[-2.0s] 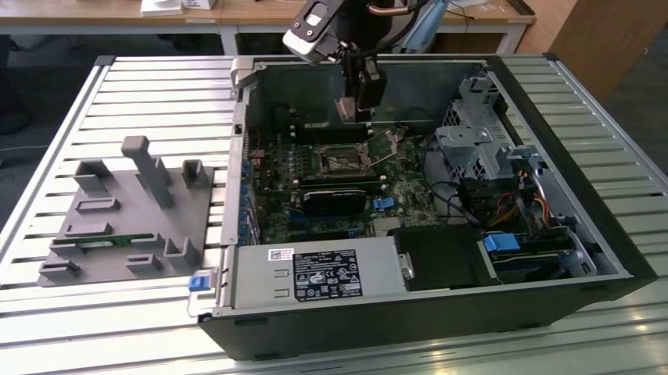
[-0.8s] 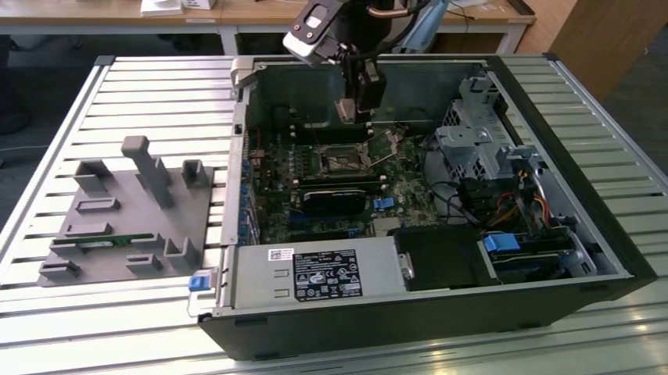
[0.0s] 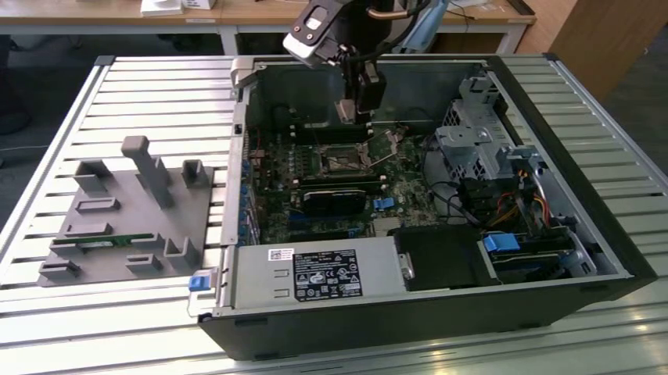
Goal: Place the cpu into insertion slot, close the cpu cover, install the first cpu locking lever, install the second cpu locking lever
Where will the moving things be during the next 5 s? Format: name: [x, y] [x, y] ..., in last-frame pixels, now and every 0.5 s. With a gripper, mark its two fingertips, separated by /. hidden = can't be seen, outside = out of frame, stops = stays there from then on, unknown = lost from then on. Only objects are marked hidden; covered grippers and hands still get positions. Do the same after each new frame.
silver square cpu: [353, 109] [353, 110] [353, 110] [353, 111] [353, 112] [353, 113] [352, 115] [352, 117] [351, 119] stops

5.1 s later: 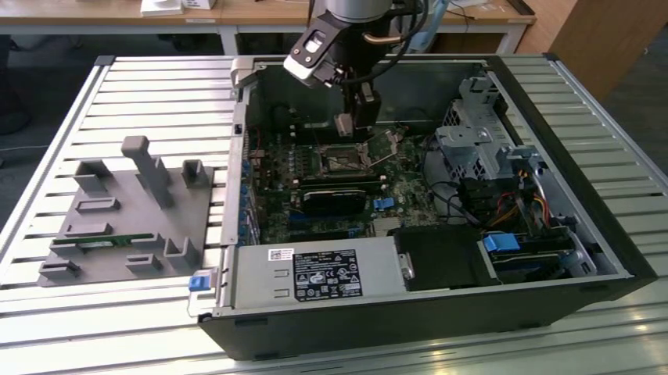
silver square cpu: [351, 124] [350, 126] [350, 128] [350, 129] [350, 130] [349, 131] [349, 133] [348, 135] [347, 137] [347, 140] [347, 143]
gripper: [358, 144]/[351, 124] [357, 146]/[350, 126] [357, 148]/[350, 128] [357, 149]/[350, 129] [357, 150]/[350, 130] [355, 151]/[349, 131] [354, 152]/[349, 133] [354, 154]/[348, 135] [353, 155]/[348, 136] [352, 157]/[348, 138] [351, 161]/[347, 142]

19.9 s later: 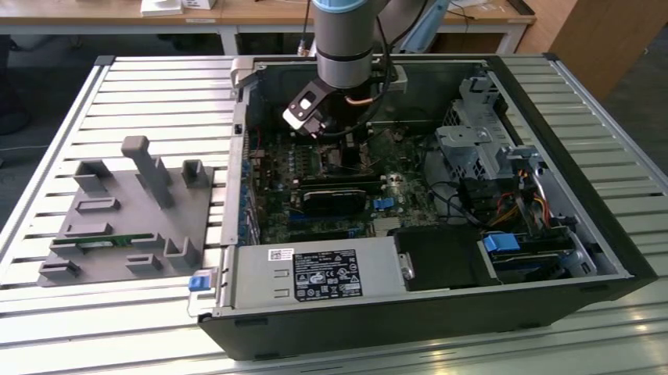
gripper: [347, 176]/[343, 155] [347, 175]/[343, 154] [347, 175]/[343, 154] [347, 174]/[343, 153] [347, 173]/[343, 152] [347, 171]/[343, 151] [348, 168]/[346, 155] [348, 163]/[347, 158] [347, 159]/[347, 159] stops

